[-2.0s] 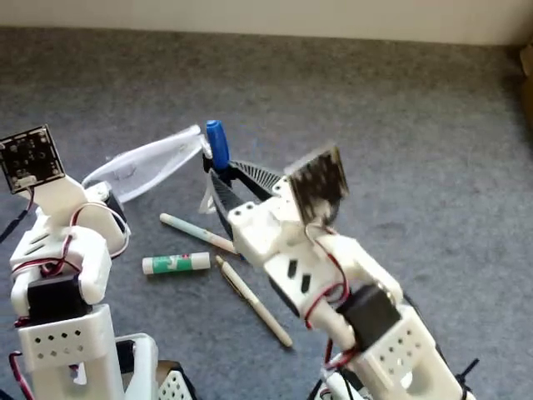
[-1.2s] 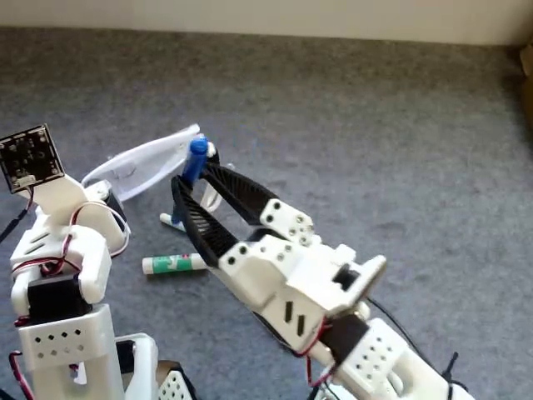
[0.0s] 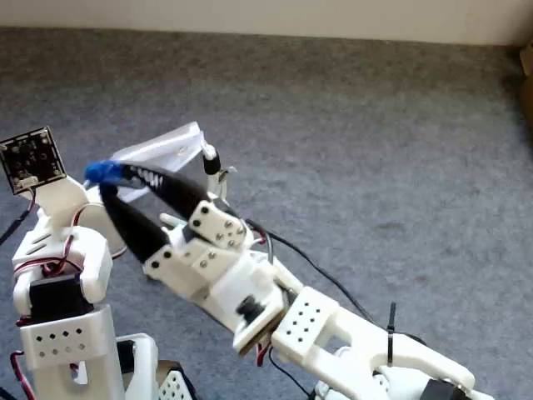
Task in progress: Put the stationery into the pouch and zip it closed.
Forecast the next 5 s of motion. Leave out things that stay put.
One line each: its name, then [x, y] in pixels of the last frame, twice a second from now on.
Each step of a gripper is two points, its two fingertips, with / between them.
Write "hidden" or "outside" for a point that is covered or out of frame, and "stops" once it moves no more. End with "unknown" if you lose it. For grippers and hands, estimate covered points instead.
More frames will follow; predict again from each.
translucent white zip pouch: [147, 164] [147, 164] [147, 164] [146, 165] [144, 166] [137, 165] [134, 164] [131, 163] stops
blue pen: [125, 175] [129, 173] [134, 172] [139, 169] [139, 170] [134, 167] [131, 167] [128, 166] stops
white pen with gold trim: hidden hidden hidden hidden [254, 302] [254, 302] [254, 302] [254, 302] [255, 301] [257, 300] [242, 278]
left gripper: [107, 186]/[114, 192] [107, 186]/[114, 192] [107, 186]/[114, 192] [107, 186]/[114, 192] [105, 187]/[113, 193] [96, 187]/[103, 193] [93, 187]/[100, 193] stops
right gripper: [103, 184]/[119, 166] [105, 174]/[123, 152] [107, 163]/[126, 139] [111, 154]/[131, 127] [139, 144]/[160, 120] [199, 158]/[226, 140] [209, 205]/[239, 185] [219, 252]/[251, 231] [229, 289]/[259, 269] [236, 287]/[252, 275] [221, 266]/[235, 256]

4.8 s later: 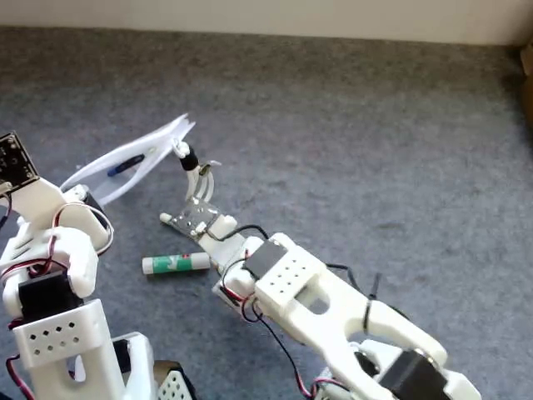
translucent white zip pouch: [128, 162] [131, 162] [136, 162] [142, 162] [147, 162] [148, 164] [139, 163] [120, 159] [118, 160] [102, 160] [102, 160]
blue pen: [126, 165] [129, 165] [137, 165] [144, 164] [150, 164] hidden hidden [117, 163] [114, 166] [98, 168] [98, 168]
white pen with gold trim: [258, 300] [218, 245] [184, 220] [150, 194] [126, 174] [137, 174] [133, 173] [110, 174] [98, 180] [82, 184] [82, 184]
pastel blue and pink pen: [210, 238] [210, 238] [210, 238] [210, 238] [210, 238] hidden hidden [210, 238] [210, 238] [213, 239] [236, 247]
left gripper: [87, 188]/[95, 193] [91, 187]/[98, 193] [96, 186]/[104, 192] [102, 185]/[110, 191] [107, 185]/[114, 191] [108, 185]/[115, 191] [99, 186]/[107, 192] [81, 188]/[89, 194] [79, 189]/[87, 195] [67, 191]/[74, 197] [67, 191]/[74, 197]
right gripper: [236, 284]/[248, 275] [198, 238]/[214, 228] [163, 215]/[178, 202] [127, 191]/[143, 177] [100, 171]/[117, 153] [110, 167]/[134, 137] [154, 159]/[183, 131] [228, 170]/[262, 156] [226, 255]/[258, 234] [233, 264]/[259, 245] [252, 268]/[265, 257]

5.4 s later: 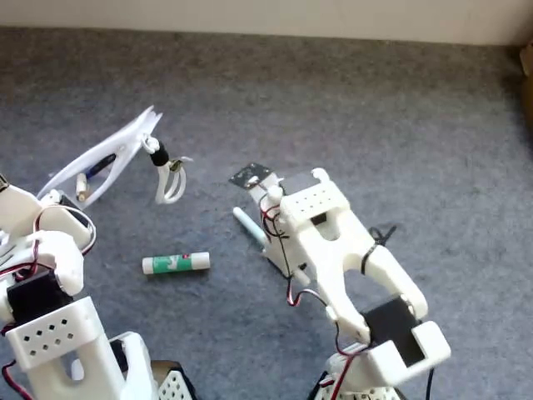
translucent white zip pouch: [102, 160] [102, 160] [102, 160] [102, 160] [102, 160] [107, 160] [115, 160] [123, 160] stops
blue pen: [98, 168] [98, 168] [98, 168] [98, 168] [98, 168] [104, 166] [113, 164] [122, 162] stops
white pen with gold trim: [82, 184] [82, 184] [82, 184] [82, 184] [82, 184] [86, 184] [93, 183] [100, 182] stops
pastel blue and pink pen: [272, 247] [272, 249] [273, 252] [269, 255] [266, 258] [236, 251] [187, 237] [138, 223] [133, 196] [128, 169] [125, 156]
left gripper: [67, 191]/[74, 197] [67, 191]/[74, 197] [67, 191]/[74, 197] [67, 191]/[74, 197] [67, 191]/[74, 197] [72, 190]/[79, 196] [80, 188]/[87, 194] [88, 186]/[96, 192] stops
right gripper: [273, 258]/[285, 248] [263, 250]/[283, 239] [255, 244]/[279, 232] [251, 245]/[270, 235] [247, 246]/[260, 237] [215, 240]/[228, 230] [164, 229]/[179, 216] [114, 218]/[131, 202] [112, 190]/[129, 175] [110, 162]/[128, 148] [112, 144]/[129, 133]

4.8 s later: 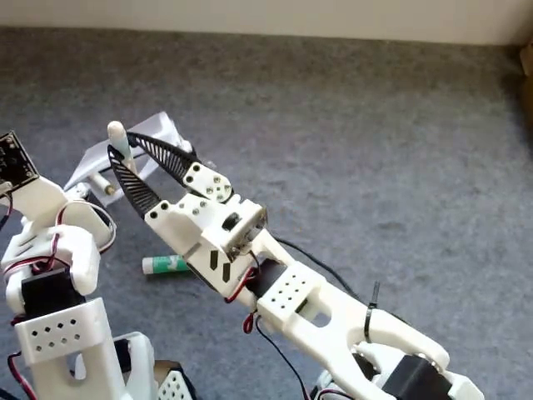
translucent white zip pouch: [123, 160] [126, 160] [128, 161] [125, 161] [100, 163] [75, 165] [75, 165] [75, 165] [78, 166] [86, 165] [94, 164]
blue pen: [122, 163] [126, 163] [129, 163] [127, 163] [107, 166] [86, 168] [86, 168] [86, 168] [89, 169] [96, 167] [103, 166]
white pen with gold trim: [101, 182] [102, 183] [104, 183] [101, 184] [81, 187] [62, 190] [62, 190] [62, 190] [65, 191] [74, 189] [82, 186]
pastel blue and pink pen: [125, 153] [125, 160] [125, 168] [121, 174] [99, 177] [77, 180] [78, 179] [79, 179] [82, 180] [90, 178] [99, 176]
green and white glue stick: [176, 263] [176, 263] [176, 263] [176, 263] [176, 263] [176, 263] [176, 263] [176, 263] [179, 264] [193, 267] [208, 270]
left gripper: [89, 186]/[97, 192] [91, 185]/[98, 190] [93, 183]/[100, 189] [90, 183]/[97, 189] [68, 187]/[75, 194] [47, 192]/[53, 198] [47, 192]/[53, 198] [48, 192]/[54, 199] [50, 193]/[57, 199] [58, 191]/[65, 197] [65, 188]/[73, 194]
right gripper: [109, 145]/[127, 132] [117, 143]/[130, 134] [124, 141]/[133, 135] [135, 151]/[142, 147] [163, 209]/[173, 201] [190, 266]/[203, 255] [186, 277]/[201, 254] [182, 280]/[200, 252] [186, 278]/[200, 253] [198, 279]/[211, 257] [209, 281]/[221, 262]

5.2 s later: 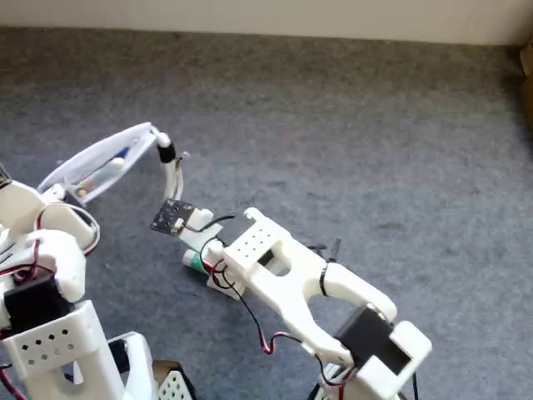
translucent white zip pouch: [97, 163] [174, 166] [188, 166] [186, 165] [183, 164] [177, 163] stops
blue pen: [106, 165] [178, 164] hidden hidden hidden hidden hidden hidden hidden hidden hidden
white pen with gold trim: [86, 185] [154, 178] [169, 175] [169, 173] [168, 172] [160, 173] stops
pastel blue and pink pen: [102, 175] [173, 173] [190, 170] [194, 167] [196, 164] [189, 165] stops
green and white glue stick: [214, 271] [260, 256] [280, 250] [294, 245] [305, 241] [303, 241] [298, 246] [299, 247] [301, 249] [306, 263] [310, 254]
left gripper: [68, 188]/[76, 193] [136, 176]/[142, 180] [147, 171]/[153, 175] [144, 167]/[151, 172] [140, 165]/[146, 170] [132, 168]/[138, 173] stops
right gripper: [214, 282]/[226, 263] [259, 271]/[275, 255] [278, 265]/[296, 252] [291, 261]/[310, 249] [300, 256]/[320, 246] [295, 249]/[315, 239] [286, 246]/[307, 234] [282, 242]/[306, 229] [284, 241]/[306, 230] [286, 249]/[307, 239] [290, 244]/[310, 234]

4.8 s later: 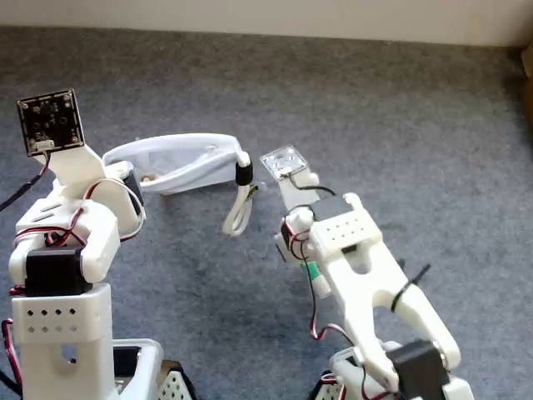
green and white glue stick: [311, 268] [309, 233] [298, 207] [273, 180] [248, 156] [210, 143] [166, 135] [165, 134] [176, 130] [170, 146] [164, 161]
right gripper: [289, 252]/[309, 242] [291, 232]/[312, 222] [276, 197]/[302, 189] [251, 170]/[278, 161] [223, 143]/[253, 131] [185, 127]/[215, 113] [140, 119]/[170, 104] [142, 120]/[168, 107] [155, 119]/[179, 104] [166, 118]/[191, 100] [177, 116]/[203, 96]

